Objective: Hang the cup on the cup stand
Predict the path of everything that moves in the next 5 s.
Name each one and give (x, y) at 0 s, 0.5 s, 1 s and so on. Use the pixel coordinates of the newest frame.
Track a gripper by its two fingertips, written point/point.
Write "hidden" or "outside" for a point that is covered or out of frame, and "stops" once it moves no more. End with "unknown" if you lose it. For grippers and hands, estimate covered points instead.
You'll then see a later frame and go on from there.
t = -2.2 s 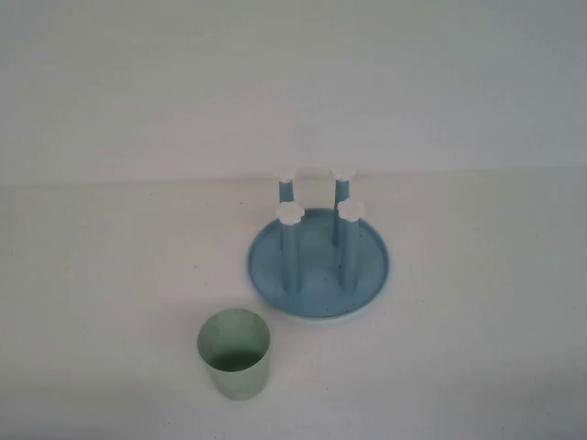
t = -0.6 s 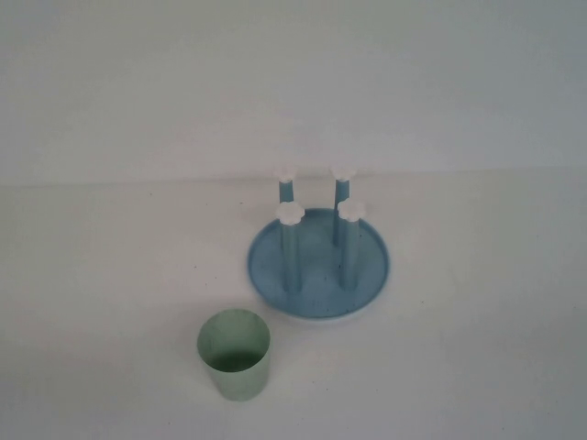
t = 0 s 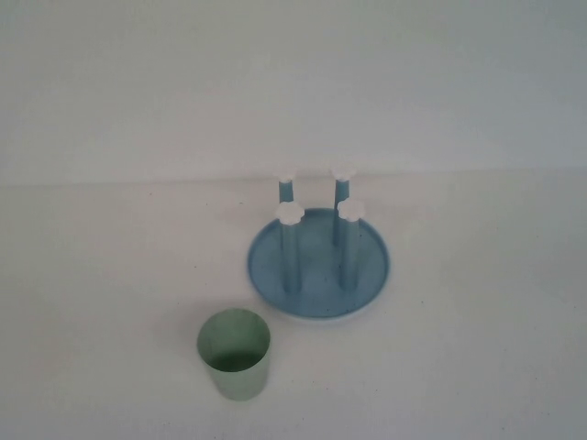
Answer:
light green plastic cup: (234, 354) (234, 354) (234, 354) (234, 354) (234, 354) (234, 354) (233, 355) (231, 344) (234, 273) (209, 293) (244, 296)
robot's left gripper: outside outside (41, 328)/(41, 328) (124, 277)/(124, 277) (126, 269)/(147, 276) (189, 292)/(209, 305) (193, 315)/(210, 329) (205, 320)/(206, 321) (185, 230)/(186, 230) (180, 269)/(180, 270) (216, 252)/(216, 252)
robot's right gripper: outside outside outside outside (557, 406)/(557, 406) (544, 406)/(544, 406) (547, 414)/(547, 414) (573, 427)/(573, 427) (525, 304)/(525, 304) (424, 307)/(424, 307) (422, 285)/(422, 285)

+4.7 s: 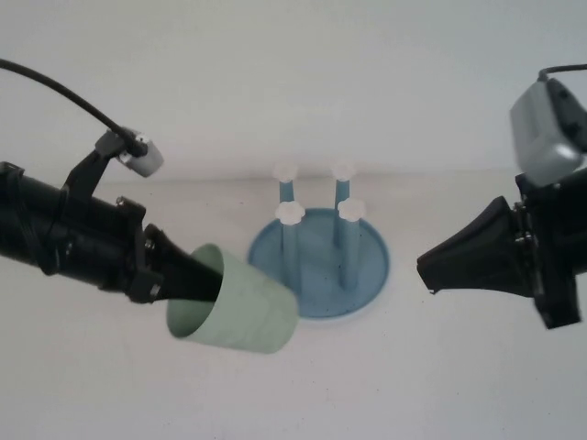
light green plastic cup: (232, 300) (252, 293) (281, 303) (277, 308) (267, 311) (274, 302) (273, 301) (275, 298) (277, 300) (276, 306) (262, 294)
robot's left gripper: (202, 275)/(202, 276) (215, 254)/(215, 254) (247, 285)/(248, 286) (245, 287)/(246, 287) (241, 290)/(242, 290) (246, 286)/(247, 287) (246, 286)/(247, 286) (227, 271)/(241, 278) (163, 263)/(181, 284) (229, 296)/(242, 324) (251, 294)/(262, 319)
robot's right gripper: (422, 275)/(422, 275) (404, 274)/(404, 268) (339, 291)/(348, 229) (304, 350)/(309, 287) (286, 359)/(291, 295) (282, 364)/(287, 296) (282, 361)/(287, 301) (281, 359)/(288, 299) (283, 359)/(294, 304) (286, 378)/(293, 322) (262, 364)/(270, 309)

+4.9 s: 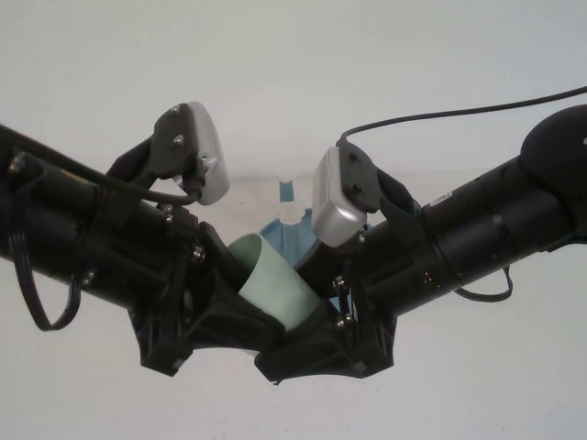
light green plastic cup: (262, 295) (263, 291) (267, 287) (246, 233) (246, 205) (276, 204) (319, 194) (339, 206) (340, 210) (345, 208) (373, 203)
robot's left gripper: (251, 293)/(262, 319) (256, 309)/(257, 311) (240, 297)/(241, 299) (224, 252)/(225, 254) (219, 242)/(220, 244) (285, 233)/(287, 234) (323, 210)/(324, 211) (338, 217)/(339, 218) (345, 225)/(346, 226) (322, 202)/(351, 224) (334, 218)/(371, 250)
robot's right gripper: (262, 365)/(270, 309) (261, 360)/(270, 304) (283, 365)/(292, 301) (351, 348)/(361, 289) (352, 221)/(364, 251) (359, 161)/(369, 231) (359, 147)/(369, 217) (358, 163)/(369, 229) (358, 172)/(367, 224) (364, 168)/(373, 218) (423, 143)/(438, 180)

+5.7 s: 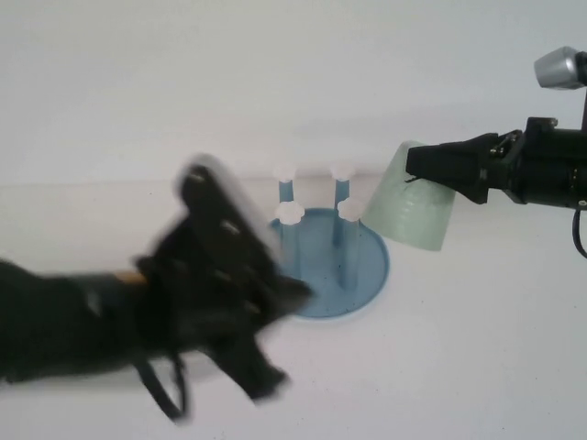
light green plastic cup: (410, 196) (382, 115) (320, 113) (287, 144) (291, 193) stops
robot's left gripper: (267, 269)/(268, 269) (45, 227)/(45, 227) (52, 224)/(52, 224) (52, 233)/(53, 233) (52, 233)/(52, 233) (60, 240)/(60, 240) (78, 304)/(78, 304) (41, 267)/(41, 267) (114, 309)/(114, 309) outside outside
robot's right gripper: (413, 165)/(437, 161) (379, 89)/(411, 67) (291, 99)/(322, 71) (269, 128)/(299, 104) (267, 126)/(301, 100) outside (572, 51)/(573, 51) outside outside stops

